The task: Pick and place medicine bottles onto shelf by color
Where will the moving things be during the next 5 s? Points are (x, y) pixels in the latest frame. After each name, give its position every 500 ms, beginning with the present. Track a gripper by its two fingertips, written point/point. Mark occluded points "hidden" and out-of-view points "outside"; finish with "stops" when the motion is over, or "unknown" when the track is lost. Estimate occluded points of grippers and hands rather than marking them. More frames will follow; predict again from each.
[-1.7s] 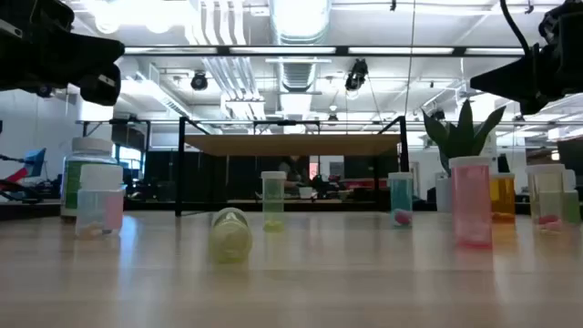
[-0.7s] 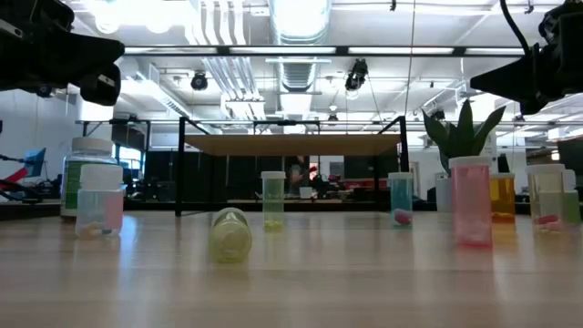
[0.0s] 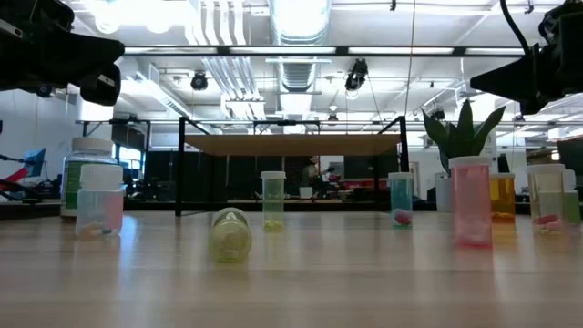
robot's right gripper: (469, 97)/(469, 97) (469, 97)/(469, 97) (469, 97)/(469, 97) (469, 97)/(469, 97) (469, 97)/(469, 97) (469, 97)/(469, 97) (469, 97)/(469, 97) (469, 97)/(469, 97) (468, 58)/(468, 59) (468, 6)/(468, 7) outside

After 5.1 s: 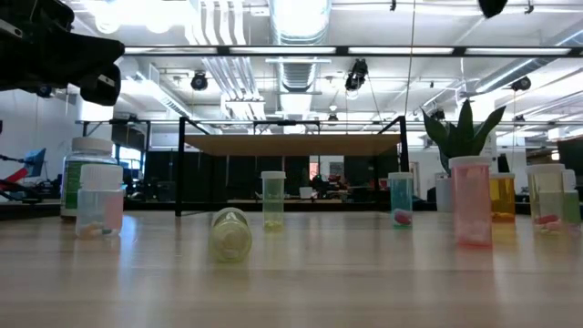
teal pill bottle: (401, 200) (401, 200) (401, 200) (401, 200) (401, 200) (402, 200) (400, 198) (390, 171) (364, 96) (341, 64) (341, 93)
robot's right gripper: (420, 0)/(420, 4) (404, 85)/(407, 95) (403, 166)/(407, 165) (396, 186)/(402, 187) (394, 200)/(399, 203) (394, 202)/(397, 203) (394, 202)/(397, 202) (385, 178)/(387, 181) (357, 93)/(359, 99) (336, 63)/(340, 67) (336, 97)/(341, 100)

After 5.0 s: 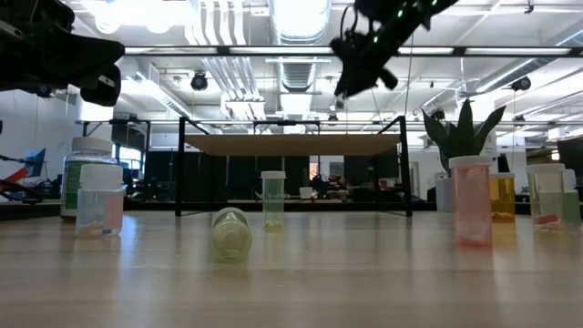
teal pill bottle: (341, 93) (340, 130) (348, 128) (356, 125) (357, 129) stops
robot's left gripper: (119, 62)/(119, 62) (119, 62)/(119, 62) (119, 62)/(119, 62) (119, 62)/(119, 62) (119, 62)/(119, 62) (119, 62)/(119, 62) (119, 62)/(119, 62) (119, 62)/(119, 62) (119, 62)/(119, 62) (119, 62)/(119, 62) (120, 31)/(120, 31)
robot's right gripper: (336, 97)/(341, 100) (335, 133)/(340, 133) (345, 128)/(350, 128) (351, 126)/(356, 127) (352, 129)/(358, 130) (350, 128)/(358, 130) (355, 124)/(365, 126) (381, 86)/(391, 92) (414, 55)/(416, 72) outside/(442, 31) (488, 89)/(481, 108)

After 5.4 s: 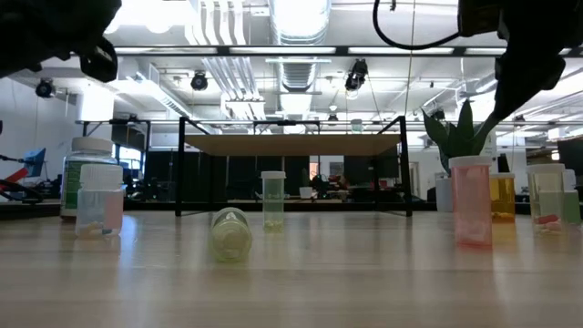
pale yellow bottle with pink pills: (547, 199) (547, 199) (547, 199) (547, 199) (538, 199) (530, 199) (524, 199) (522, 199) (518, 198) (521, 197) (528, 199)
robot's left gripper: (124, 16)/(124, 16) (138, 37)/(138, 37) (158, 39)/(158, 39) (174, 43)/(166, 31) (175, 41)/(164, 26) (175, 42)/(164, 27) stops
robot's right gripper: (500, 103)/(498, 118) (526, 115)/(521, 130) (538, 150)/(531, 157) (538, 150)/(532, 157) (559, 165)/(547, 172) (551, 119)/(540, 135) (533, 111)/(527, 120) (514, 112)/(504, 131) (513, 161)/(502, 165) (512, 184)/(501, 185) (522, 196)/(509, 193)

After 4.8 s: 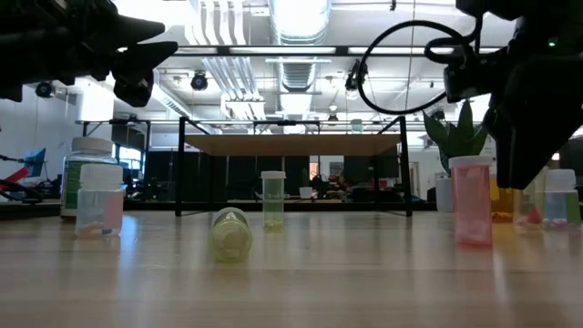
pale yellow bottle with pink pills: (530, 199) (523, 200) (517, 184) (422, 113) (358, 83) (331, 90) (331, 112) (334, 123) (332, 126) (331, 128) (329, 131)
robot's left gripper: (174, 44)/(163, 29) (173, 45)/(163, 30) (173, 45)/(162, 30) (173, 43)/(162, 28) (173, 42)/(162, 26) (169, 21)/(159, 7) (180, 43)/(175, 33) (185, 47)/(182, 39) stops
robot's right gripper: (516, 189)/(503, 188) (521, 196)/(512, 194) (513, 183)/(509, 184) (409, 105)/(411, 112) (338, 63)/(342, 69) (320, 88)/(324, 92) (325, 108)/(328, 110) (330, 120)/(333, 122) (328, 126)/(331, 128) stops

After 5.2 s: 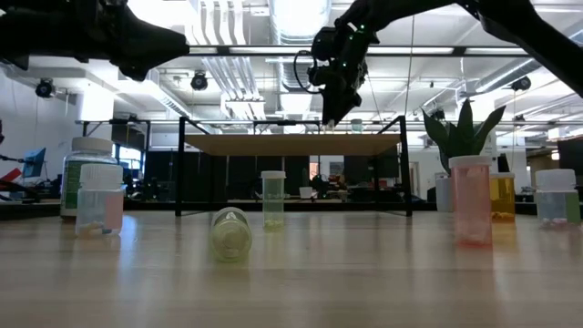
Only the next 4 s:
robot's right gripper: (325, 122)/(331, 125) (335, 70)/(342, 78) (324, 29)/(325, 47) (306, 94)/(310, 107) (278, 134)/(290, 146) (266, 161)/(277, 172) (260, 193)/(271, 199) stops

